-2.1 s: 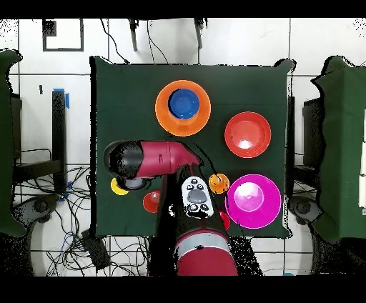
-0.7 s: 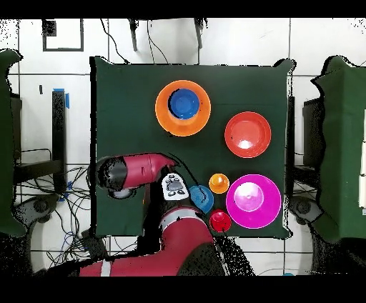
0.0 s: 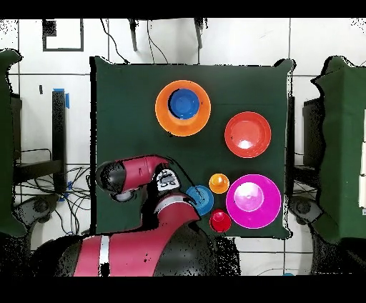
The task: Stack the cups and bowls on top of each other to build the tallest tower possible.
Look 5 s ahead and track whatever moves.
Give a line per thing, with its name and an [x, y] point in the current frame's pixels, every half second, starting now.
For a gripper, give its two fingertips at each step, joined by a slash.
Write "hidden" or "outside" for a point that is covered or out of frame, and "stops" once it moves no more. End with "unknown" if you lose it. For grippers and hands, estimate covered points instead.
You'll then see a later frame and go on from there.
yellow cup: hidden [120, 191] [122, 184] [125, 172] [133, 152] [147, 136] [157, 128] [160, 123] [163, 115] [171, 106] [180, 100]
gripper: [124, 192]/[135, 189] [130, 188]/[130, 188] [131, 185]/[131, 185] [136, 169]/[136, 169] [144, 149]/[144, 149] [161, 134]/[161, 134] [172, 129]/[172, 129] [170, 126]/[170, 126] [170, 118]/[170, 118] [182, 107]/[182, 107] [190, 100]/[190, 100]

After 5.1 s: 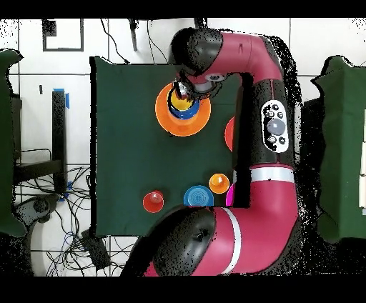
gripper: [191, 99]/[191, 99] [195, 95]/[195, 95] [196, 96]/[196, 96] [194, 98]/[194, 98] [194, 98]/[194, 98] [193, 99]/[195, 99] [188, 99]/[199, 96] [188, 98]/[199, 95] [186, 97]/[197, 94] [179, 99]/[191, 96] [178, 98]/[190, 94]

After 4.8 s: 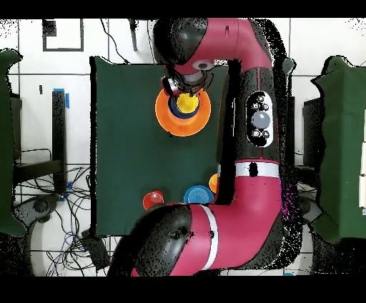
gripper: [178, 99]/[190, 96] [179, 98]/[191, 94] [180, 96]/[192, 92] [176, 92]/[188, 89] [174, 94]/[185, 90] [169, 97]/[180, 93] [163, 98]/[174, 94] [163, 101]/[174, 97] [167, 103]/[178, 99] [177, 104]/[188, 100] [183, 102]/[194, 98]

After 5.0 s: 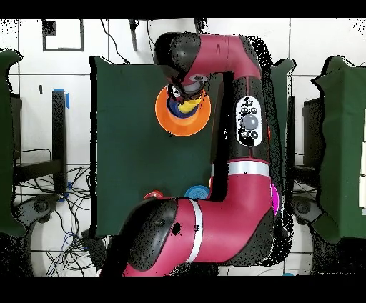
gripper: [183, 102]/[194, 98] [182, 102]/[194, 99] [182, 102]/[193, 98] [182, 102]/[194, 97] [184, 102]/[192, 99] [188, 100]/[188, 100] [190, 91]/[190, 91] [194, 80]/[194, 80] [193, 76]/[193, 76] [193, 78]/[193, 78] [189, 79]/[189, 79]

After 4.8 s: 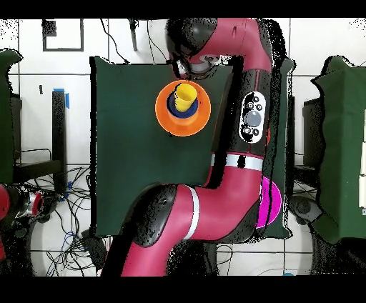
gripper: [191, 78]/[191, 78] [186, 82]/[186, 82] [184, 88]/[184, 88] [187, 91]/[187, 91] [189, 93]/[189, 93] [189, 99]/[189, 99] [189, 100]/[189, 100] [188, 100]/[188, 100] [186, 103]/[186, 103] stops

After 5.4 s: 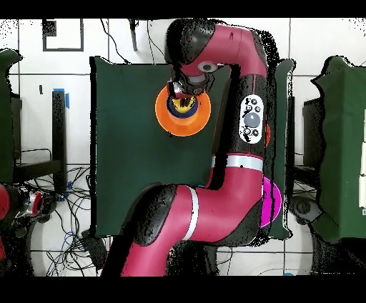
gripper: [185, 105]/[185, 105] [184, 111]/[184, 111] [184, 113]/[184, 113] [180, 124]/[180, 124] [172, 142]/[172, 142] [164, 155]/[175, 151] [164, 165]/[175, 161] [169, 169]/[179, 164] [180, 176]/[190, 171] [194, 187]/[203, 182] [190, 190]/[199, 184]

